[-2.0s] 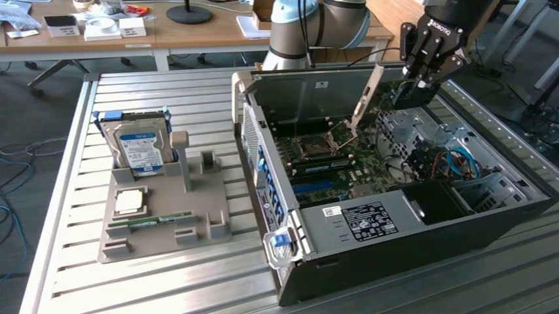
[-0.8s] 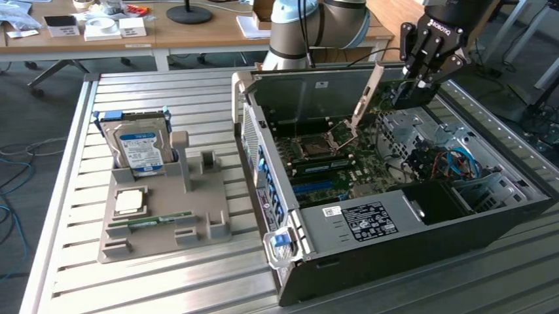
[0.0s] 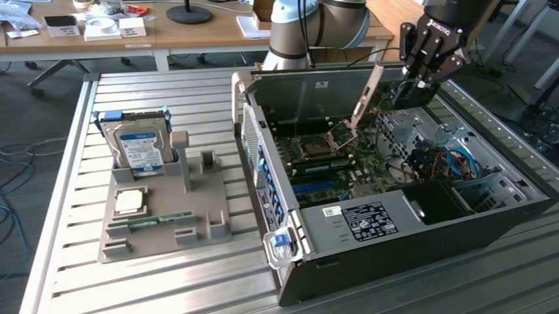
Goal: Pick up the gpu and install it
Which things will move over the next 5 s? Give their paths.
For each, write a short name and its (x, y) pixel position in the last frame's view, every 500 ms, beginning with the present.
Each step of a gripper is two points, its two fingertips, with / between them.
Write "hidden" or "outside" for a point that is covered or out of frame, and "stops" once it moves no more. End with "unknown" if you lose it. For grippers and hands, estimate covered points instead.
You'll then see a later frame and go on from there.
graphics card with metal bracket: (397, 92) (393, 93) (389, 94) (385, 95) (382, 96) (379, 97) (376, 98) (373, 99) (370, 99) (368, 101) (366, 102)
gripper: (404, 89)/(411, 95) (401, 90)/(407, 95) (397, 91)/(403, 97) (396, 91)/(402, 97) (395, 91)/(401, 97) (389, 93)/(395, 99) (386, 94)/(391, 100) (383, 95)/(388, 101) (381, 96)/(386, 102) (379, 97)/(385, 103) (377, 98)/(382, 104)

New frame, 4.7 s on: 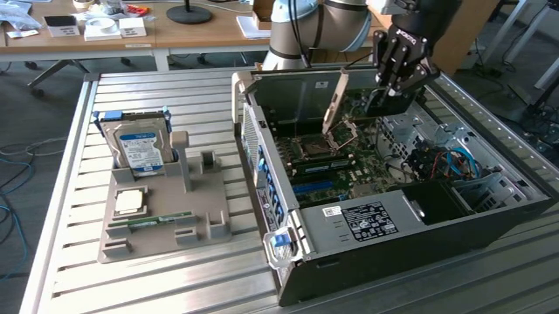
graphics card with metal bracket: (368, 101) (366, 103) (363, 106) (361, 110) (359, 114) (357, 118) (355, 122) (354, 124) (353, 125) stops
gripper: (378, 97)/(384, 103) (376, 98)/(382, 104) (374, 101)/(379, 107) (372, 105)/(377, 111) (370, 109)/(375, 115) (368, 113)/(373, 119) (365, 116)/(370, 123) (365, 118)/(370, 124) (365, 118)/(369, 125) (364, 120)/(368, 126) (362, 124)/(366, 130)

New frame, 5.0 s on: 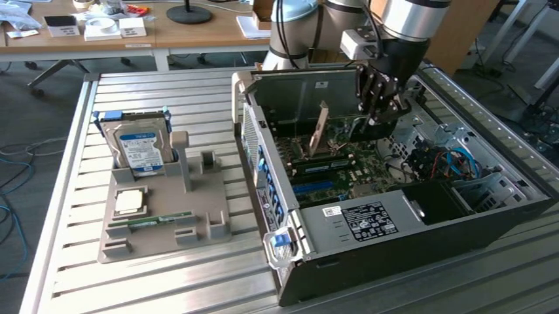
graphics card with metal bracket: (351, 128) (349, 131) (347, 133) (346, 136) (345, 138) (343, 140) (342, 142) (340, 144) (339, 145) stops
gripper: (362, 124)/(366, 130) (360, 127)/(364, 133) (359, 130)/(363, 136) (357, 132)/(361, 139) (356, 135)/(361, 141) (354, 138)/(358, 145) (353, 139)/(357, 145) (351, 140)/(355, 146) (349, 142)/(353, 148) stops

